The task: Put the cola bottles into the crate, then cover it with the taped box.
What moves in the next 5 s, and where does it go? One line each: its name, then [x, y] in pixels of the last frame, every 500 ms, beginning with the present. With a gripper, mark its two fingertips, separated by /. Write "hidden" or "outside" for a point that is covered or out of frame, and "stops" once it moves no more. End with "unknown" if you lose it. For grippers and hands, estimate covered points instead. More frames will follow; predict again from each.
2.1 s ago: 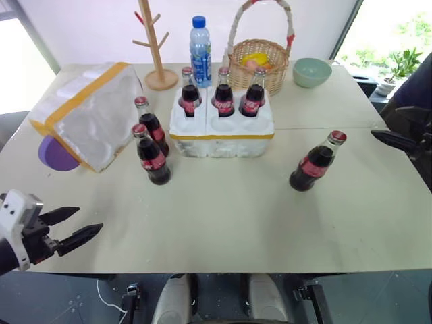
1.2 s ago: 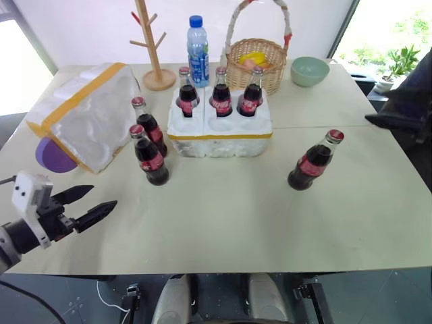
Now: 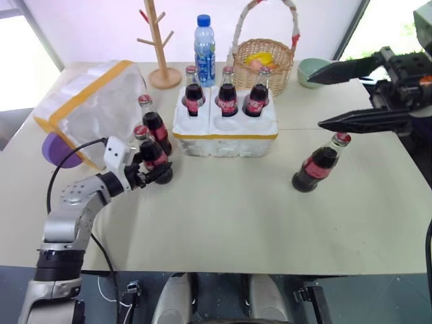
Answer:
glass cola bottle: [153, 157] [191, 115] [232, 81] [233, 93] [233, 105] [234, 113] stops
glass cola bottle: [157, 126] [157, 126] [157, 126] [157, 126] [157, 126] [157, 126] [157, 126] [157, 126] [166, 104] [177, 81] [185, 95]
left gripper: [149, 153]/[172, 163] [188, 116]/[211, 124] [232, 85]/[253, 91] [195, 97]/[218, 106] [159, 108]/[183, 122] [131, 122]/[155, 136] [142, 120]/[165, 131] [154, 117]/[176, 125] [164, 100]/[184, 106] [176, 71]/[194, 78] [174, 61]/[189, 75]
right gripper: [306, 80]/[317, 124] [304, 85]/[309, 127] [304, 85]/[302, 124] [295, 94]/[295, 135] [285, 103]/[288, 147] [274, 112]/[278, 155] [272, 109]/[273, 151] [270, 107]/[268, 146] [270, 105]/[265, 143] [276, 102]/[268, 140] [298, 99]/[289, 138]

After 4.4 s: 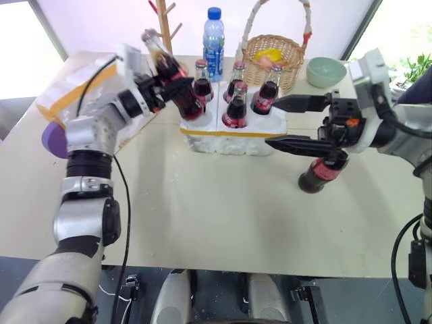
glass cola bottle: [175, 78] [184, 92] [192, 106] [196, 111] stops
glass cola bottle: [322, 164] [322, 164] [322, 164] [323, 164] [325, 164] [327, 164] [331, 161] [284, 85] [261, 111] stops
left gripper: [177, 73]/[194, 79] [174, 63]/[190, 75] [172, 54]/[185, 72] [175, 73]/[184, 97] [192, 101]/[200, 128] [210, 128]/[217, 158] [218, 143]/[224, 176] [190, 136]/[199, 165] [179, 128]/[192, 157] [65, 140]/[82, 167] [36, 129]/[59, 149]
right gripper: [271, 103]/[264, 140] [293, 99]/[284, 138] [315, 95]/[305, 136] [317, 134]/[310, 173] [323, 142]/[309, 168] [328, 150]/[308, 164] [329, 152]/[306, 159] [278, 85]/[258, 92] [261, 102]/[240, 115] [306, 81]/[288, 107] [306, 80]/[299, 124]

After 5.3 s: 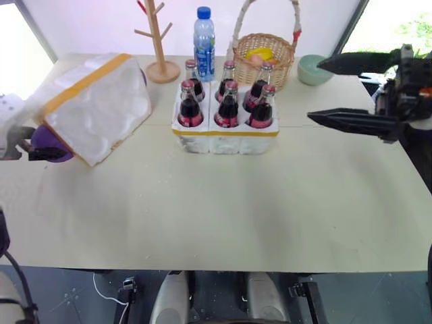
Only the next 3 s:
white foam box with yellow tape: [92, 111] [99, 103] [97, 28] [149, 51] [202, 74] [236, 90] [237, 91]
left gripper: [49, 134]/[67, 153] [62, 132]/[70, 138] [69, 73]/[74, 79] [109, 76]/[113, 82] [150, 79]/[152, 84] [168, 88]/[171, 95] [131, 118]/[142, 135]
right gripper: [316, 65]/[306, 114] [322, 82]/[309, 130] [319, 105]/[306, 144] [325, 111]/[309, 147] [330, 117]/[311, 150] [333, 118]/[312, 147] [330, 122]/[310, 148]

